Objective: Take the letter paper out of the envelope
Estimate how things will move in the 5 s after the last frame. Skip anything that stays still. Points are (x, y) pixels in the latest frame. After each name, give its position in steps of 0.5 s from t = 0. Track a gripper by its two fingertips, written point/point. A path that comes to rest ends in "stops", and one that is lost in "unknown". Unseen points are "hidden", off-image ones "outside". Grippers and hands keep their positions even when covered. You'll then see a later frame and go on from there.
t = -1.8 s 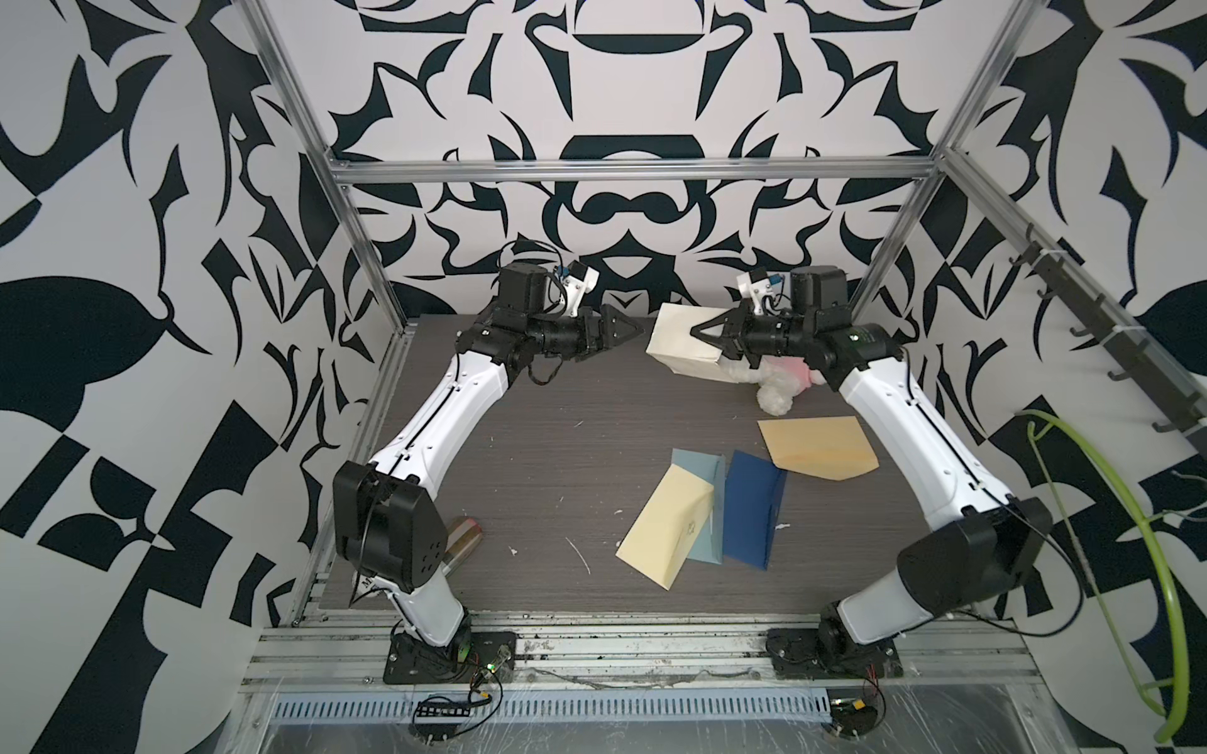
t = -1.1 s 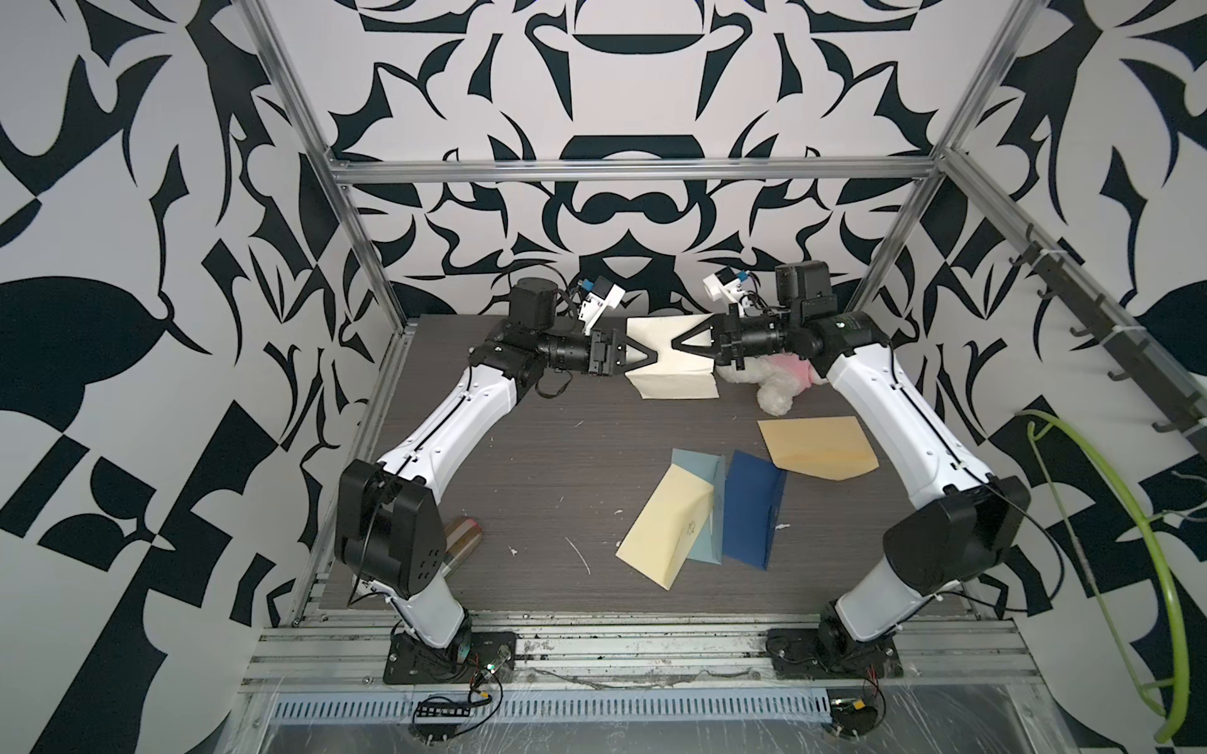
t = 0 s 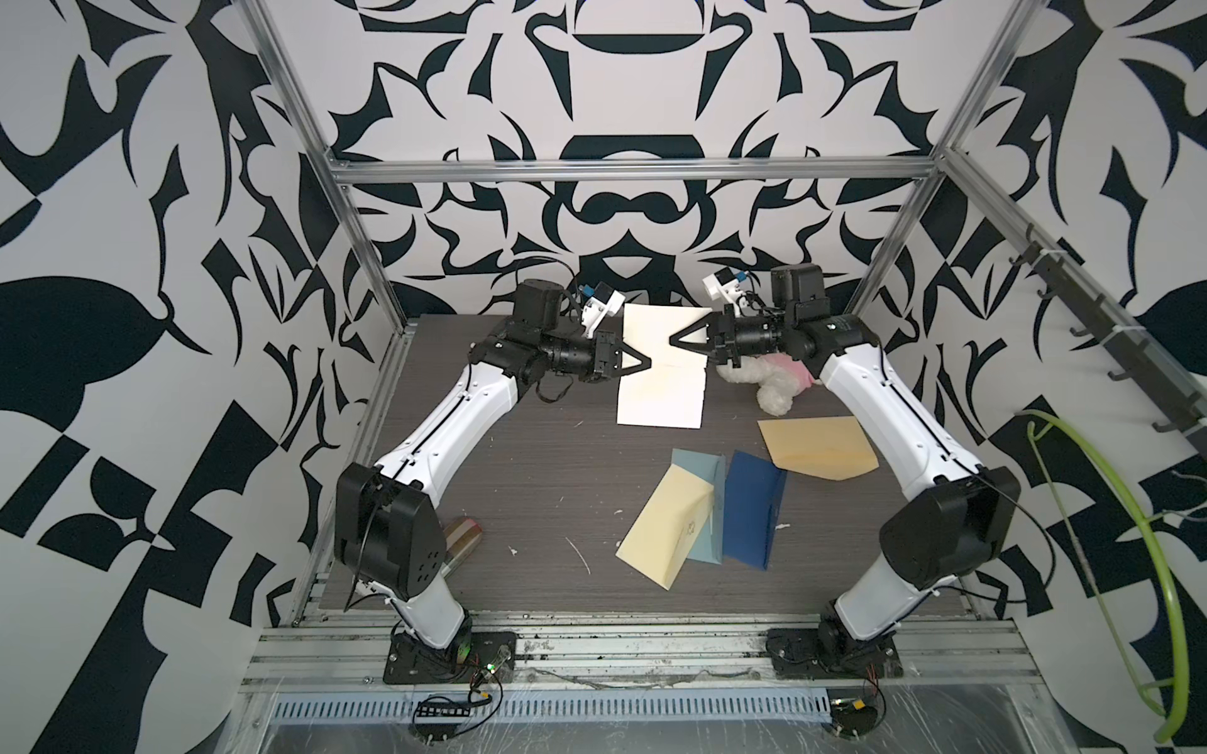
cream letter paper with tan face: (662, 366) (660, 364) (660, 364) (609, 378) (557, 393) (475, 439) (469, 456) (463, 469) (460, 473) stops
left gripper: (651, 360)/(651, 366) (647, 360)/(647, 364) (647, 360)/(647, 364) (599, 370)/(601, 373) (551, 381)/(554, 383) (466, 415)/(470, 417) (456, 435)/(460, 437) (452, 454)/(456, 456) (450, 460)/(454, 462) (448, 461)/(454, 462) (443, 453)/(455, 454)
right gripper: (670, 337)/(670, 343) (675, 354)/(675, 358) (681, 362)/(681, 369) (698, 364)/(699, 373) (715, 367)/(717, 376) (700, 383)/(705, 392) (700, 391)/(705, 400) (697, 397)/(704, 407) (696, 400)/(703, 409) (697, 406)/(704, 415) (700, 415)/(707, 423)

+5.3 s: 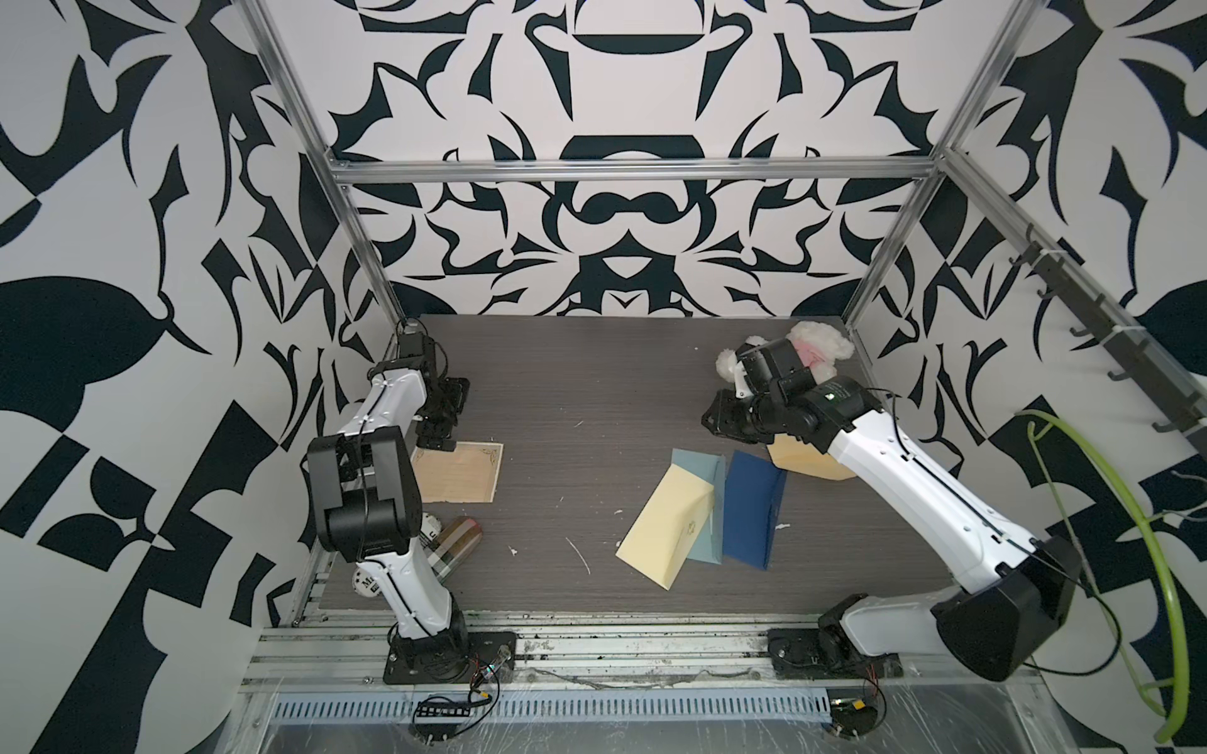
pale yellow envelope: (666, 526) (666, 526) (666, 526) (666, 526) (664, 528) (647, 500) (651, 430) (654, 395) (654, 372) (647, 360) (645, 357)
left gripper: (439, 447)/(455, 449) (500, 413)/(519, 390) (609, 445)/(607, 435) (637, 505)/(634, 496) (641, 507)/(637, 498) (647, 490)/(643, 481) (624, 409)/(621, 403) (629, 385)/(628, 381) (636, 364)/(636, 360) stops
right gripper: (702, 418)/(709, 428) (703, 445)/(713, 454) (677, 498)/(688, 505) (670, 507)/(681, 515) (670, 515)/(679, 522) (656, 488)/(664, 494) (670, 426)/(673, 432) (679, 387)/(680, 391) (680, 363)/(681, 367) (675, 354)/(675, 359) (673, 351)/(673, 357)

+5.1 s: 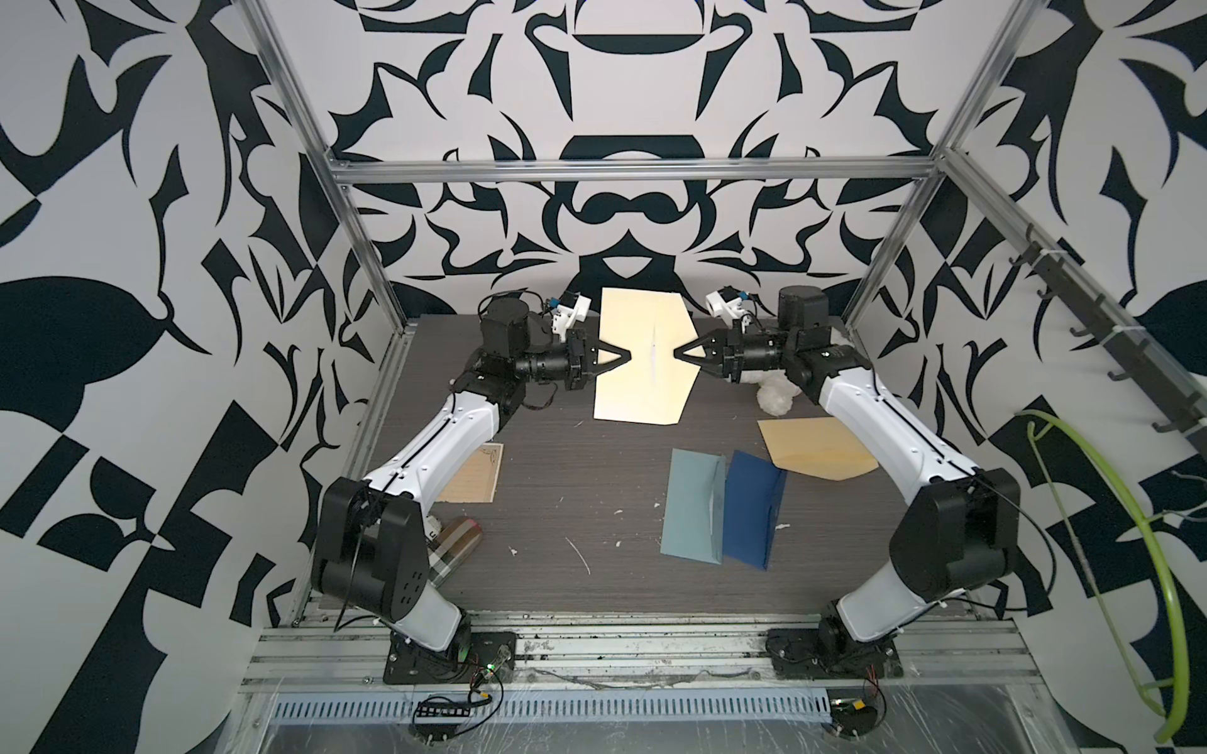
pale yellow envelope: (645, 356) (645, 345) (643, 343) (643, 337) (644, 335) (645, 332) (643, 332) (643, 333) (664, 340) (686, 337) (674, 341)
left gripper: (632, 356)/(632, 352) (630, 343)/(630, 339) (630, 341)/(630, 337) (630, 334)/(630, 330) (630, 332)/(630, 328) (630, 330)/(630, 326) (630, 330)/(630, 326) (630, 331)/(630, 328) (619, 329)/(616, 322) (626, 314)/(622, 305) (643, 324)/(637, 316)
right gripper: (673, 351)/(673, 356) (677, 343)/(677, 349) (679, 339)/(679, 345) (675, 345)/(675, 349) (668, 345)/(669, 352) (660, 345)/(662, 354) (659, 343)/(663, 357) (658, 346)/(662, 360) (672, 353)/(674, 362) (696, 362)/(698, 369) (688, 369)/(689, 378)

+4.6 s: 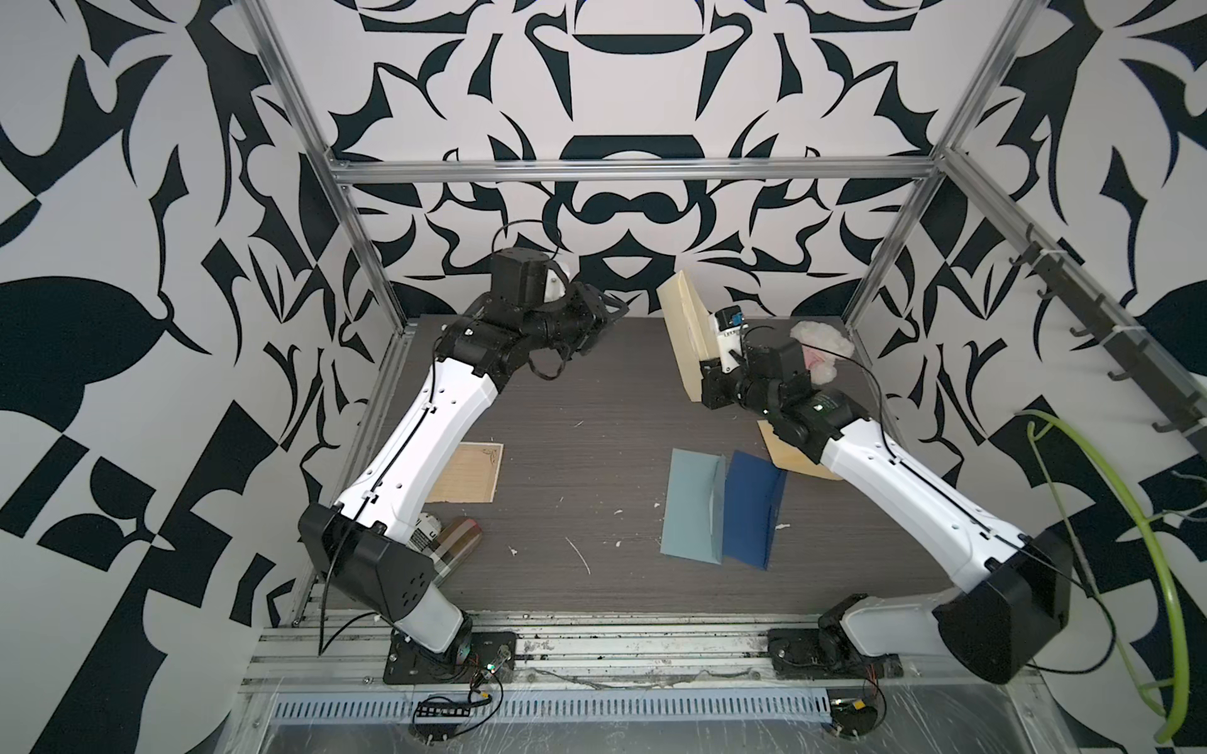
pale yellow envelope: (690, 336) (670, 343) (656, 346) (653, 345) (651, 345) (651, 345) (651, 346) (654, 351) stops
left gripper: (628, 311)/(624, 302) (647, 328)/(641, 319) (659, 340)/(651, 332) (660, 351)/(651, 341) (657, 357)/(649, 346) (655, 360)/(647, 348) (654, 362)/(647, 350) (656, 354)/(648, 345) (662, 353)/(653, 343) (668, 365)/(657, 353) (668, 369)/(658, 356)
right gripper: (702, 364)/(703, 371) (685, 371)/(686, 380) (671, 373)/(672, 382) (664, 369)/(666, 379) (662, 369)/(664, 379) (662, 369)/(664, 379) (662, 371)/(664, 380) stops

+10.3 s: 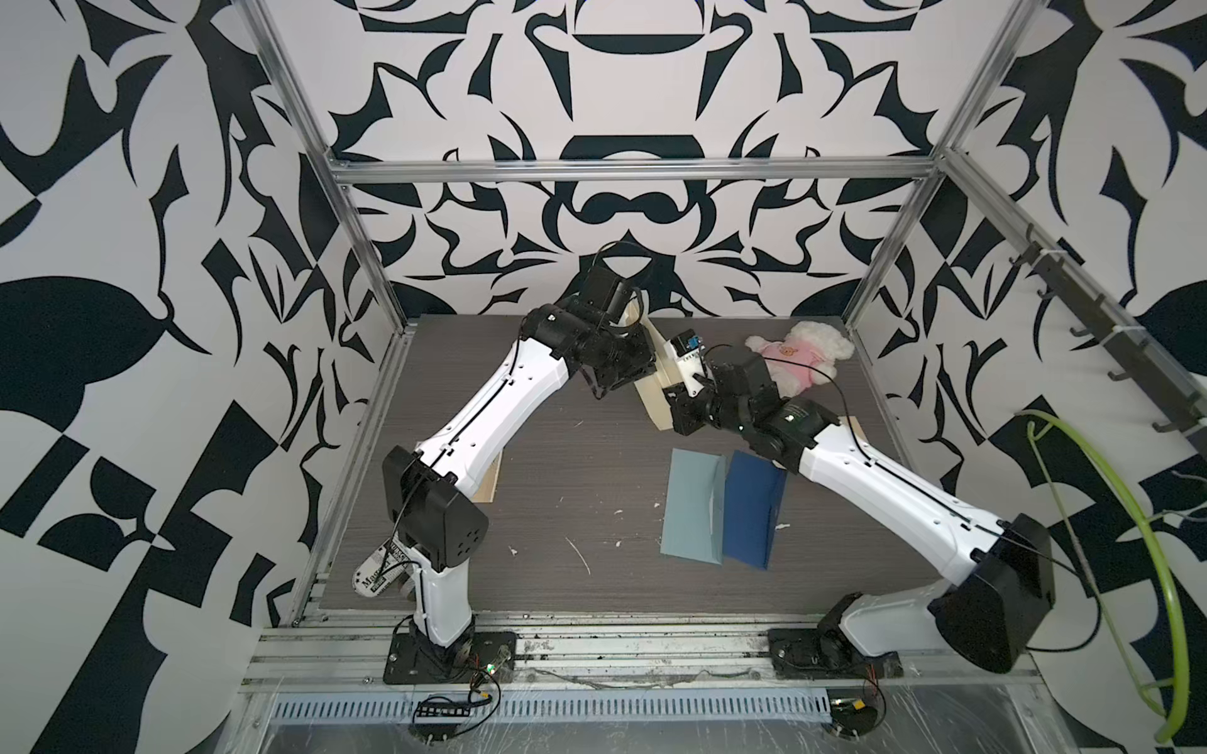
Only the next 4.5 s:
pale yellow envelope: (654, 369) (656, 374) (662, 369) (676, 380) (676, 386) (668, 391) stops
white folded letter paper: hidden hidden (660, 351) (660, 345) (653, 346) (646, 346) (641, 342) stops
left gripper: (656, 368)/(651, 358) (658, 361)/(654, 355) (663, 345)/(660, 341) (662, 346)/(660, 342) (656, 353)/(654, 349) (650, 353)/(648, 349) (644, 348)/(642, 345) stops
right gripper: (664, 386)/(668, 394) (664, 391)/(668, 398) (671, 389)/(675, 397) (682, 394)/(685, 400) (677, 396)/(680, 402) (684, 399)/(688, 406) (696, 381)/(703, 394) (702, 347)/(711, 370) (682, 346)/(679, 371) (681, 334)/(681, 360)

